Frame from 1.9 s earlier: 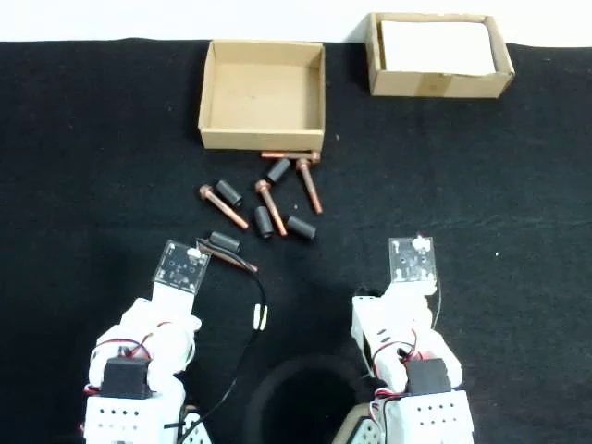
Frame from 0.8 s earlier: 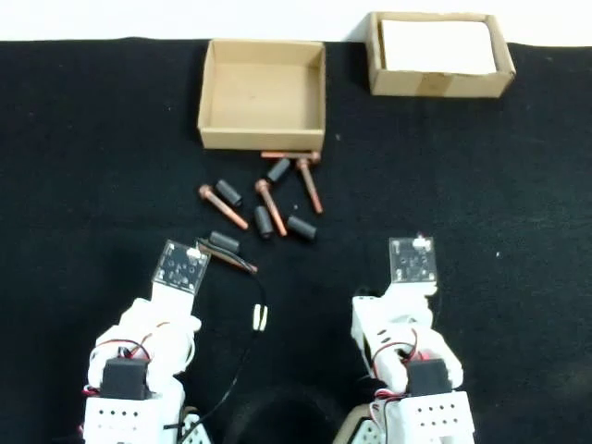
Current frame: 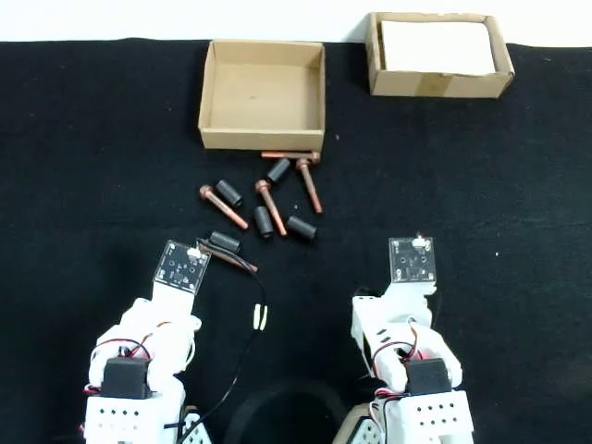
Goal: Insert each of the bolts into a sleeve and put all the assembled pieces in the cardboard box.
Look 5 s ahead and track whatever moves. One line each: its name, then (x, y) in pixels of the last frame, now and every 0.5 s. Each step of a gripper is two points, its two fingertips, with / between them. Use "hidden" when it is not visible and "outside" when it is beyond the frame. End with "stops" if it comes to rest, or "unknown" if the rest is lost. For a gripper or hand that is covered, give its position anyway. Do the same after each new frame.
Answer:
right gripper: (359, 290)/(367, 290) (359, 290)/(367, 290) (359, 290)/(367, 290) (359, 290)/(367, 290) (359, 290)/(367, 290) (359, 290)/(367, 290) (357, 290)/(365, 290) (341, 287)/(350, 285) (317, 257)/(326, 255) (299, 225)/(312, 210) (259, 228)/(274, 204)

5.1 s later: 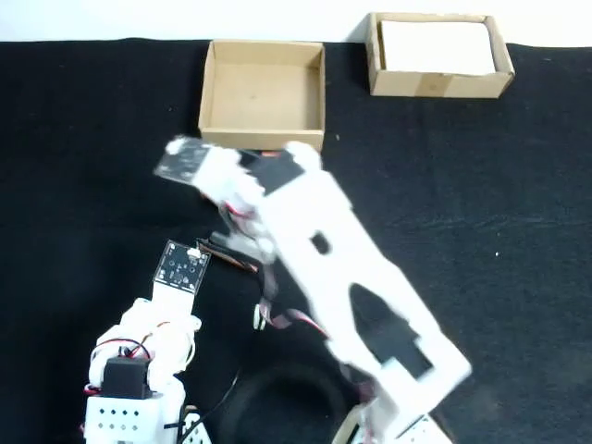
left gripper: (168, 298)/(178, 301) (168, 298)/(178, 301) (168, 298)/(178, 301) (168, 298)/(178, 301) (168, 298)/(178, 301) (168, 298)/(178, 301) (151, 276)/(162, 277) (121, 239)/(137, 239) (179, 223)/(203, 225) (198, 209)/(230, 199) (200, 200)/(230, 188)
right gripper: (250, 230)/(265, 205) (265, 232)/(278, 210) (280, 233)/(292, 215) (295, 235)/(306, 220) (319, 246)/(331, 232) (344, 257)/(356, 243) (360, 269)/(373, 255) (371, 281)/(384, 267) (377, 280)/(391, 266) (391, 288)/(405, 275) (399, 292)/(414, 279)

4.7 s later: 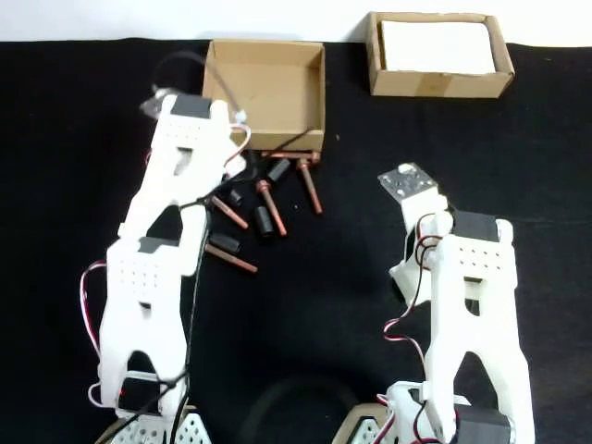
copper bolt: (223, 206) (218, 206) (213, 205) (212, 201) (217, 192) (223, 184) (243, 153) (299, 168) (296, 167) (302, 166) (290, 159)
copper bolt: (227, 257) (225, 261) (223, 264) (222, 267) (221, 268) (220, 270) (220, 270) hidden hidden hidden (220, 270)
left gripper: (200, 203)/(234, 187) (201, 198)/(227, 189) (202, 194)/(219, 191) (204, 190)/(218, 192) (208, 185)/(227, 192) (211, 180)/(235, 192) (229, 148)/(258, 162) (286, 159)/(311, 179) (283, 161)/(307, 178) (290, 160)/(314, 177) (277, 154)/(300, 170)
right gripper: (397, 292)/(412, 279) (401, 292)/(416, 279) (405, 291)/(420, 279) (387, 284)/(405, 273) (338, 267)/(359, 258) (289, 250)/(313, 243) (278, 245)/(303, 237) (284, 225)/(306, 214) (281, 227)/(304, 217) (277, 241)/(300, 230) (269, 238)/(291, 227)

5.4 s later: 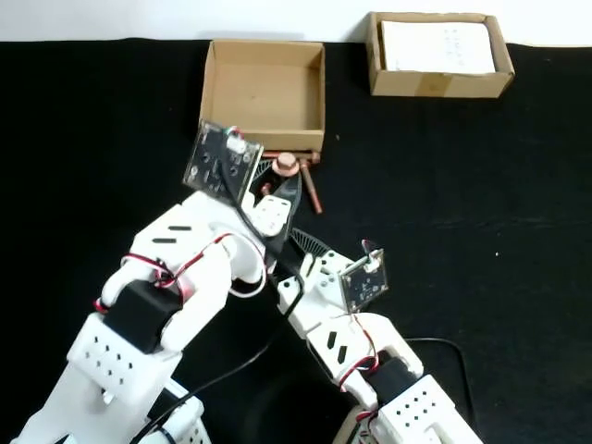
black sleeve: hidden hidden hidden (293, 221) (313, 141) (310, 96) (303, 92) hidden hidden hidden (309, 116)
copper bolt: (286, 166) (281, 176) (276, 209) (294, 210) (315, 132) (310, 88) (305, 87) (310, 101) (310, 107) stops
left gripper: (273, 161)/(297, 175) (269, 171)/(292, 184) (257, 206)/(291, 226) (185, 197)/(235, 217) (97, 203)/(137, 214) (79, 246)/(107, 252) (79, 272)/(102, 274) (84, 274)/(105, 275) (102, 286)/(116, 286) (91, 308)/(105, 306) (84, 324)/(98, 319)
right gripper: (268, 240)/(290, 229) (266, 241)/(289, 230) (266, 241)/(288, 230) (281, 223)/(306, 213) (300, 142)/(326, 137) (297, 97)/(322, 95) (292, 92)/(317, 91) (297, 92)/(330, 89) (295, 112)/(323, 106) (248, 202)/(271, 185) (215, 260)/(233, 236)

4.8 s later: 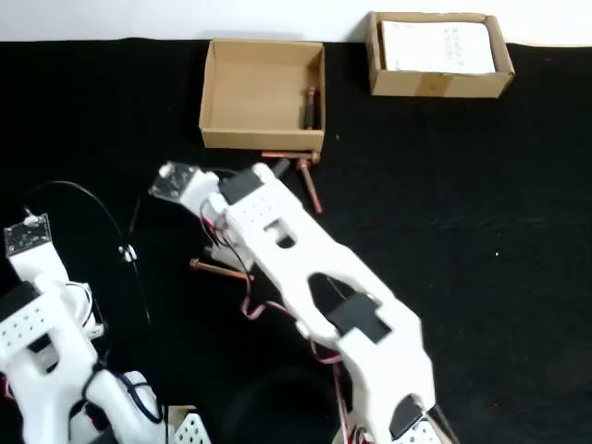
copper bolt: (220, 270) hidden (218, 283) (218, 283) (218, 283) (218, 283) (218, 283) (222, 270) (222, 232) (220, 225) (217, 228)
left gripper: (85, 321)/(98, 317) (83, 327)/(97, 322) (85, 327)/(99, 322) (57, 302)/(74, 297) (159, 256)/(189, 252) (174, 263)/(207, 263) (189, 269)/(225, 274) (200, 263)/(231, 271) (191, 230)/(220, 233) (191, 218)/(221, 216) (197, 216)/(227, 208)
right gripper: (220, 256)/(240, 232) (208, 266)/(224, 242) (212, 264)/(222, 247) (226, 237)/(236, 221) (372, 146)/(387, 132) (392, 149)/(408, 136) (413, 152)/(429, 140) stops

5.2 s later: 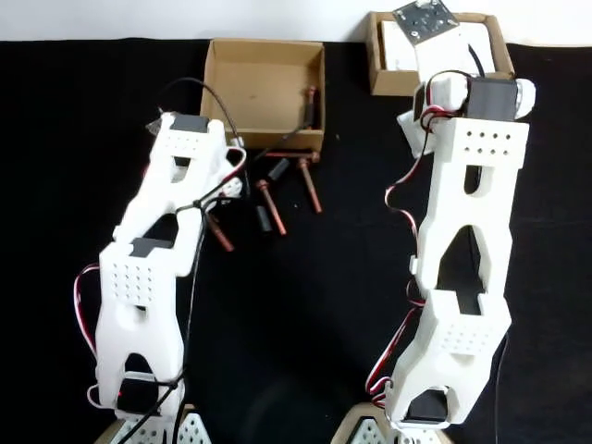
black sleeve: hidden hidden hidden hidden hidden hidden hidden hidden (306, 211) (271, 221) (266, 225)
copper bolt: (216, 228) (193, 236) hidden (216, 240) hidden hidden hidden (211, 131) (216, 111) (224, 112) (244, 132)
left gripper: (199, 215)/(229, 204) (181, 217)/(206, 219) (200, 216)/(220, 225) (207, 215)/(232, 223) (219, 212)/(233, 219) (219, 194)/(232, 200) (204, 163)/(221, 169) (197, 129)/(221, 139) (198, 107)/(225, 119) (203, 108)/(233, 120) (224, 129)/(253, 140)
right gripper: (413, 156)/(429, 144) (413, 156)/(429, 144) (425, 158)/(440, 146) (434, 160)/(450, 148) (434, 160)/(450, 148) (450, 154)/(466, 143) (462, 228)/(482, 219) (365, 243)/(388, 231) (293, 220)/(319, 213) (259, 226)/(283, 216) (252, 229)/(278, 220)

